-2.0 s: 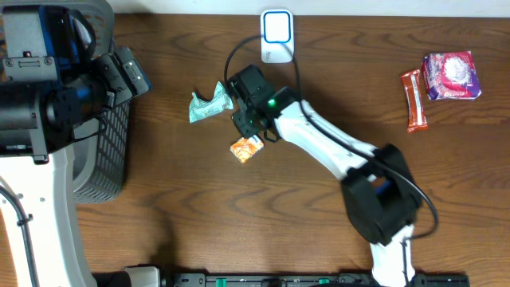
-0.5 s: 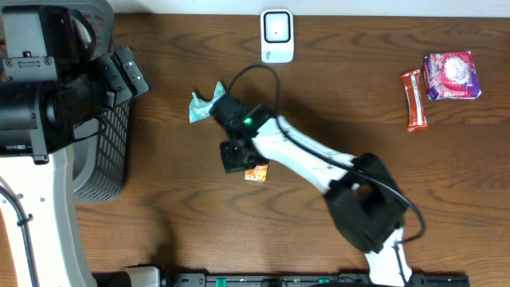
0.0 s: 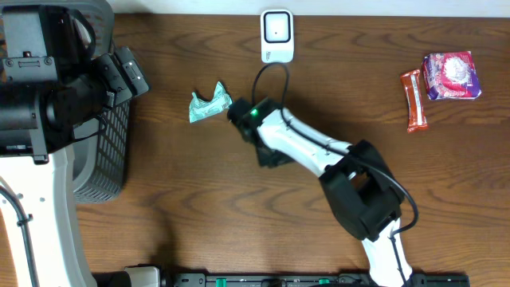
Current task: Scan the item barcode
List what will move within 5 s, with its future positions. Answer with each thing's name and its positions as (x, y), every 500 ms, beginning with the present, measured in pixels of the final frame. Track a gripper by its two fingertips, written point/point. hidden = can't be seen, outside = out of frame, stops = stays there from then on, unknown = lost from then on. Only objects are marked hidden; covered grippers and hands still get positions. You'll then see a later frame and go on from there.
small orange tissue pack: hidden (283, 143) (283, 143) (282, 141) (277, 133) (271, 132) (258, 122) (269, 103) (294, 50) (299, 10) hidden
right gripper: (269, 161)/(287, 155) (277, 140)/(295, 138) (285, 131)/(304, 139) (282, 139)/(297, 152) (276, 121)/(289, 134) (270, 127)/(279, 137) (258, 119)/(263, 123) (268, 101)/(271, 105) (290, 51)/(298, 50) (295, 15)/(305, 12) (282, 6)/(293, 3)

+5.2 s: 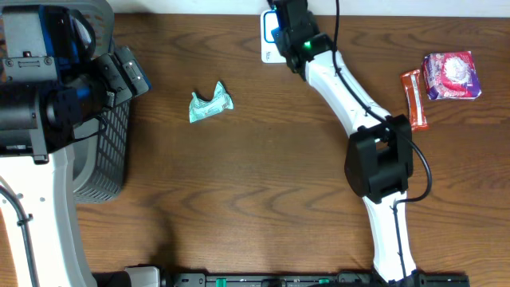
teal soft packet: (210, 104) (210, 104) (210, 104) (210, 104) (210, 104) (210, 104) (210, 104) (213, 108) (226, 124) (231, 130) (230, 136)
right gripper: (276, 5)/(287, 2) (351, 33)/(363, 30) (368, 58)/(377, 65) (276, 44)/(277, 61) (210, 77)/(222, 84) (204, 103)/(222, 104) (206, 106)/(223, 106) (206, 108)/(223, 109) (219, 121)/(238, 121) (220, 127)/(241, 127) (221, 129)/(241, 130)

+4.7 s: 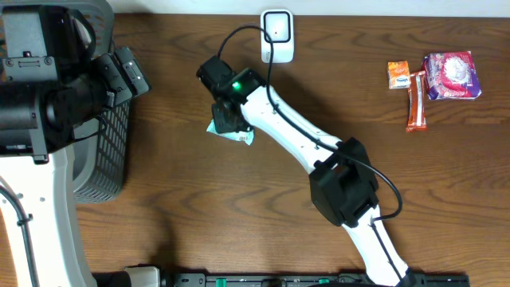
teal soft packet: (231, 130) (229, 139) (227, 147) (228, 148) (227, 147) hidden hidden (268, 4) hidden hidden (421, 85)
right gripper: (218, 129)/(240, 130) (222, 128)/(241, 130) (227, 129)/(243, 134) (221, 139)/(240, 145) (216, 145)/(236, 153) (229, 83)/(243, 92) (263, 12)/(277, 11) (264, 8)/(277, 5) (314, 9)/(326, 6) (375, 56)/(390, 55) (408, 65)/(426, 65)

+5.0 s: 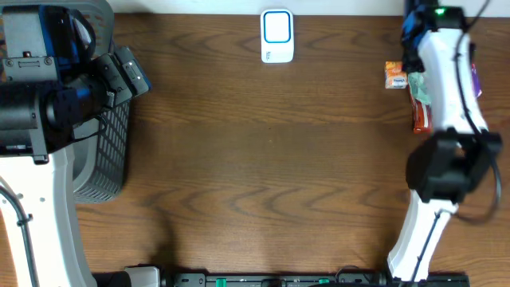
right gripper: (408, 65)/(426, 65) (402, 69)/(416, 88) (368, 116)/(365, 143) (339, 136)/(339, 149) (343, 143)/(350, 155) (364, 162)/(392, 167) (377, 182)/(419, 181) (385, 193)/(439, 188) (375, 173)/(428, 169) (367, 160)/(418, 155) (368, 161)/(416, 160)

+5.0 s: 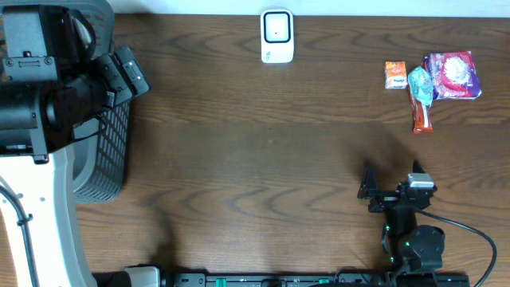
left gripper: (127, 62)/(142, 92) (127, 62)/(142, 92) (127, 62)/(142, 92) (127, 62)/(142, 92) (127, 62)/(142, 92) (127, 67)/(143, 95) (130, 85)/(155, 103) (141, 121)/(188, 128) (142, 156)/(194, 163) (147, 164)/(196, 176) (149, 157)/(197, 172)

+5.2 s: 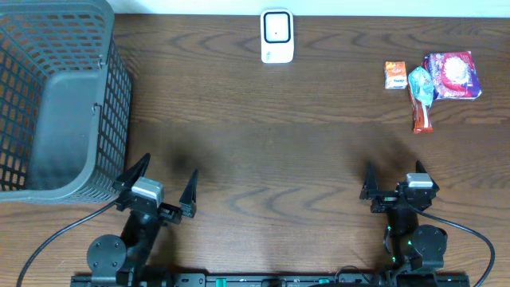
left gripper: (149, 154)/(197, 169) (139, 155)/(186, 162) (129, 156)/(175, 155) (125, 161)/(171, 159) (127, 162)/(173, 160) stops

